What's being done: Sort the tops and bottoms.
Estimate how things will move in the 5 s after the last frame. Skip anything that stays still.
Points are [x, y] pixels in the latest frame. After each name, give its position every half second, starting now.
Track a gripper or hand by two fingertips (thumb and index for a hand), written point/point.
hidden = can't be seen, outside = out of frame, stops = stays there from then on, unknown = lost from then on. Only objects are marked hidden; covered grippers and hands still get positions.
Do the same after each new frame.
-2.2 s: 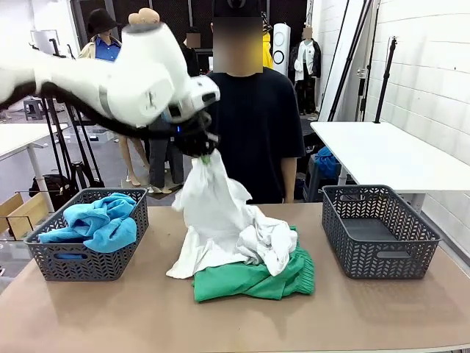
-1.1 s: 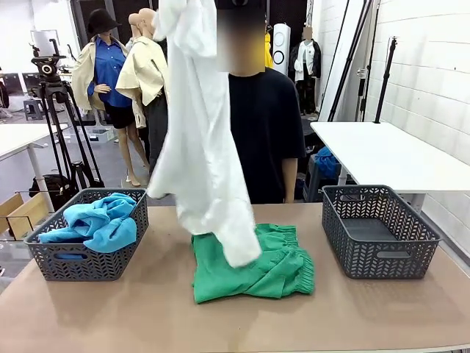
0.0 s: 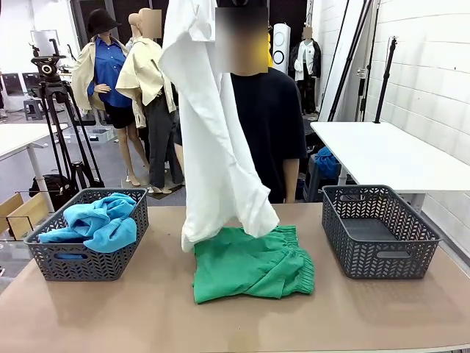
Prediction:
white shirt: [217, 125] [187, 116] [200, 125] [203, 124] [186, 117] [170, 110] [153, 103] [137, 96] [140, 97] [143, 98] [146, 99]
hand on the left: outside [112, 132]/[102, 132] [115, 157]/[103, 174] [112, 157]/[100, 174] stops

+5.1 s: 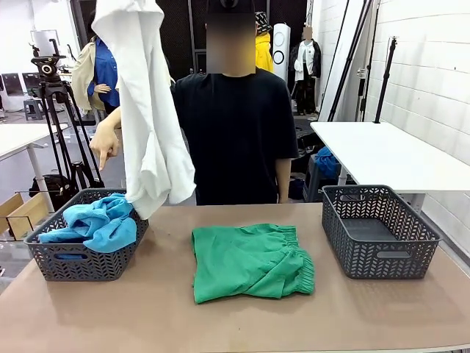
white shirt: [147, 99] [131, 95] [116, 91] [120, 101] [54, 141] [66, 174] [73, 177] [83, 188] [88, 200] [88, 201] [88, 196]
robot's left gripper: outside outside outside outside outside [31, 103]/[29, 104] [39, 108]/[38, 109] [69, 136]/[67, 137] [87, 168]/[85, 169] [93, 167]/[78, 172] [81, 154]/[51, 165]

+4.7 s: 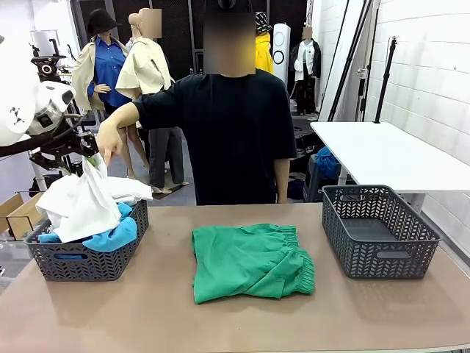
hand on the left: [117, 152]/[107, 166] [122, 156]/[112, 169] [149, 169]/[141, 176] outside outside outside outside outside outside outside outside
robot's left gripper: [92, 164]/[71, 171] [77, 143]/[42, 157] [80, 120]/[45, 134] [27, 109]/outside outside outside stops
robot's right gripper: outside outside outside outside outside outside outside outside [442, 122]/[402, 109] [340, 184]/[306, 173] [321, 217]/[286, 211]

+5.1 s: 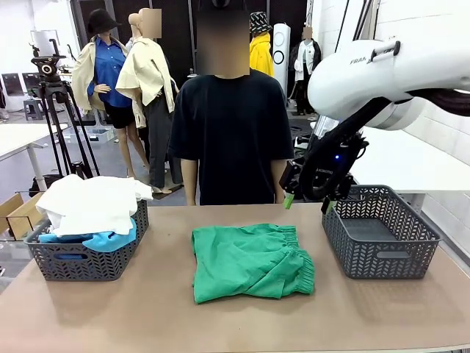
green shorts: [250, 263] [250, 263] [250, 263] [250, 263] [250, 263] [249, 262] [248, 261] [258, 252] [287, 176] [269, 129] [281, 117]
robot's right gripper: [322, 214]/[287, 207] [317, 223]/[282, 217] [298, 268]/[264, 266] [292, 269]/[258, 268] [288, 275]/[256, 273] [280, 278]/[264, 277] [273, 275]/[271, 275] [286, 235]/[285, 235] [287, 143]/[285, 143] [289, 90]/[288, 90] [287, 74]/[286, 74]

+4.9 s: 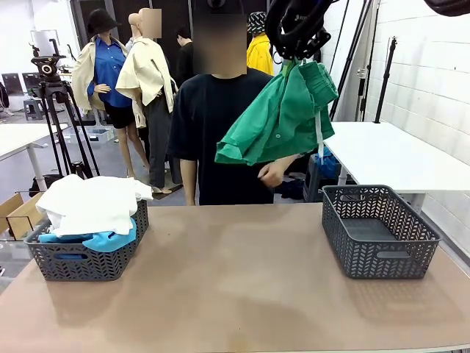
green shorts: [281, 117] [278, 117] [277, 117] [277, 117] [277, 117] [277, 117] [292, 107] [388, 93] [407, 149] [400, 175] [393, 201]
hand on the right: [258, 176]/[266, 185] [355, 137]/[365, 140] [353, 154]/[366, 163] [352, 165]/[366, 178] [350, 168]/[363, 180] [351, 168]/[362, 181] [352, 169]/[363, 182] [351, 165]/[362, 178] [347, 161]/[360, 175] stops
robot's right gripper: [287, 76]/[286, 76] [287, 77]/[286, 77] [287, 77]/[286, 77] [287, 77]/[286, 77] [287, 77]/[286, 77] [287, 77]/[286, 77] [315, 67]/[314, 67] [399, 56]/[397, 56] [418, 115]/[417, 115] [411, 150]/[410, 150] [394, 176]/[393, 176]

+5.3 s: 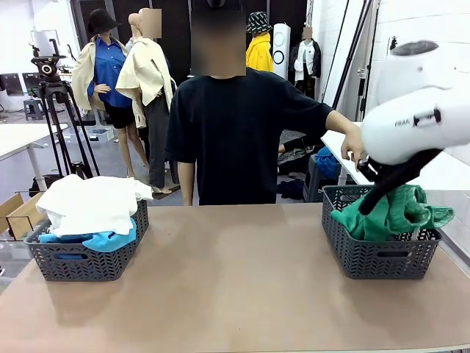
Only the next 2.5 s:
green shorts: [389, 216] [388, 224] [387, 231] stops
robot's right gripper: [383, 191]/[382, 191] [388, 220]/[387, 220] [390, 230]/[386, 229] [408, 216]/[384, 210] [442, 174]/[402, 162] [466, 96]/[423, 86]

